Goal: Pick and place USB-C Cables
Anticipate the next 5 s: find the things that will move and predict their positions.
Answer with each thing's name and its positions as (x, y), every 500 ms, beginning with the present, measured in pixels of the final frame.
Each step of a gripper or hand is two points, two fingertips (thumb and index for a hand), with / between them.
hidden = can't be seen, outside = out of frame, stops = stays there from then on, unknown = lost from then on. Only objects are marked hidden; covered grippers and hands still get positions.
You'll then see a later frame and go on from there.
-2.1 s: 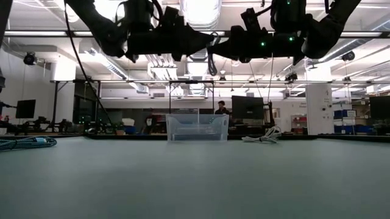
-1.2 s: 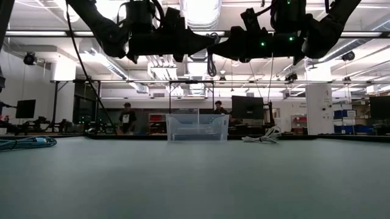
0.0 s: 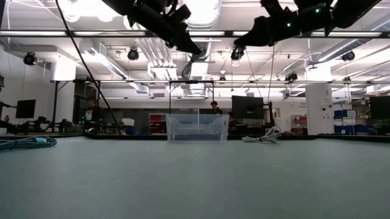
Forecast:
grey coiled cable: (193, 63) (198, 72) (194, 101) (191, 115) (192, 121) (193, 124) (193, 127) (193, 127) (193, 127) stops
left gripper: (202, 52)/(200, 54) (208, 63)/(206, 64) (207, 94)/(204, 95) (203, 108)/(200, 109) (203, 114)/(201, 115) (202, 119)/(200, 120) (201, 122)/(199, 123) (202, 122)/(199, 123) (203, 121)/(198, 123) (205, 114)/(197, 115) (206, 97)/(200, 97)
right gripper: (233, 41)/(235, 44) (238, 37)/(240, 39) (239, 42)/(241, 45) (239, 44)/(241, 47) (239, 44)/(241, 48) (239, 44)/(241, 48) (239, 44)/(241, 48) (239, 44)/(241, 48) (239, 45)/(241, 48) (239, 47)/(242, 50) (240, 51)/(242, 55)
human hand: outside outside outside outside outside outside (66, 38)/(41, 29) (75, 41)/(48, 30) (80, 38)/(51, 30) (84, 37)/(55, 29) outside

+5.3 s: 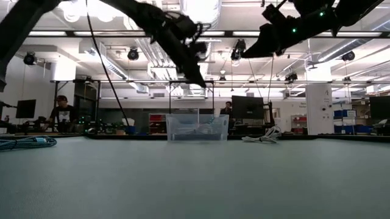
white coiled cable: (264, 136) (264, 136) (264, 136) (264, 136) (264, 137) (264, 137) (263, 137) (258, 127) (247, 107) (229, 74) (227, 48)
left gripper: (207, 86)/(202, 86) (197, 67)/(193, 68) (186, 48)/(184, 50) (182, 41)/(180, 44) (182, 42)/(180, 45) (182, 42)/(180, 46) (182, 43)/(180, 46) (182, 43)/(180, 46) (184, 42)/(182, 45) (190, 39)/(188, 43) (198, 36)/(195, 41)
right gripper: (240, 54)/(243, 58) (245, 79)/(249, 81) (251, 104)/(255, 105) (258, 123)/(264, 123) (260, 137)/(265, 135) (259, 142)/(263, 140) (260, 142)/(262, 140) (254, 129)/(256, 128) (242, 106)/(245, 106) (224, 71)/(226, 73) (221, 46)/(223, 48)

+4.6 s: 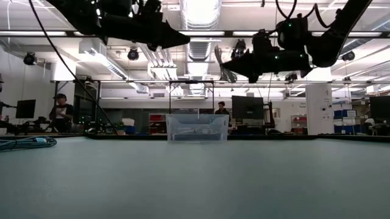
white coiled cable: (225, 67) (227, 44) (226, 46) (226, 47) (225, 47) (225, 47) (225, 47) (225, 47) (225, 47) (223, 47) (222, 49)
left gripper: (191, 38)/(189, 42) (200, 36)/(197, 40) (209, 36)/(205, 41) (210, 34)/(206, 41) (210, 33)/(208, 38) (218, 37)/(215, 42) (220, 38)/(217, 44) (222, 38)/(216, 47) (224, 31)/(218, 41) stops
right gripper: (220, 64)/(222, 66) (222, 41)/(223, 43) (221, 44)/(222, 46) (220, 45)/(221, 47) (220, 46)/(221, 47) (220, 46)/(221, 48) (220, 46)/(221, 48) (220, 46)/(221, 48) (219, 45)/(221, 47) (218, 44)/(219, 46) (216, 47)/(218, 49)

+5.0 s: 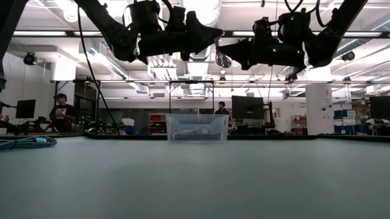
white coiled cable: (222, 49) (219, 51) (219, 51) (218, 51) (217, 52) (213, 62) (199, 75) (181, 80) (193, 79) (199, 99) (197, 105)
left gripper: (224, 31)/(215, 41) (223, 32)/(212, 42) (223, 33)/(215, 40) (222, 34)/(220, 37) (222, 35)/(220, 38) (223, 48)/(221, 50) (212, 66)/(210, 67) (197, 75)/(194, 77) (207, 72)/(205, 74) (214, 92)/(212, 94) (213, 99)/(211, 99)
right gripper: (216, 47)/(218, 49) (214, 51)/(216, 53) (214, 51)/(216, 53) (216, 52)/(217, 55) (222, 57)/(223, 60) (228, 56)/(229, 60) (233, 52)/(234, 56) stops

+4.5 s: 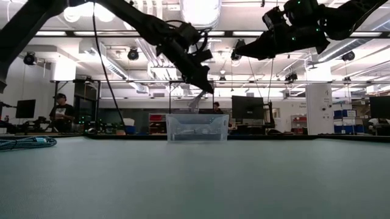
white coiled cable: (199, 99) (197, 105) (195, 111) (193, 117) (198, 123) (202, 130) (204, 133) stops
left gripper: (214, 92)/(212, 94) (213, 99)/(211, 99) (213, 105)/(210, 105) (212, 111)/(208, 111) (211, 105)/(207, 105) (209, 100)/(206, 100) (205, 88)/(201, 89) (187, 92)/(183, 93) (149, 99)/(146, 99) (87, 106)/(84, 106) (34, 130)/(24, 131)

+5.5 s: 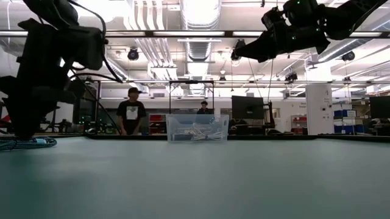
blue braided cable: (26, 143) (28, 143) (37, 136) (101, 102) (160, 69) (188, 55) (192, 71) (192, 85) stops
left gripper: (29, 139)/(19, 141) (29, 145)/(24, 147) (46, 139)/(42, 140) (114, 99)/(111, 100) (169, 60)/(166, 63) (193, 44)/(190, 49) (198, 64)/(195, 66) (197, 79)/(194, 82) stops
right gripper: (234, 50)/(235, 54) (234, 50)/(235, 54) (234, 50)/(235, 54) (234, 50)/(235, 54) (234, 49)/(235, 53) (234, 49)/(235, 53) (234, 49)/(235, 53) (234, 51)/(235, 55) (220, 66)/(223, 69) (201, 77)/(205, 81) (197, 79)/(201, 83)

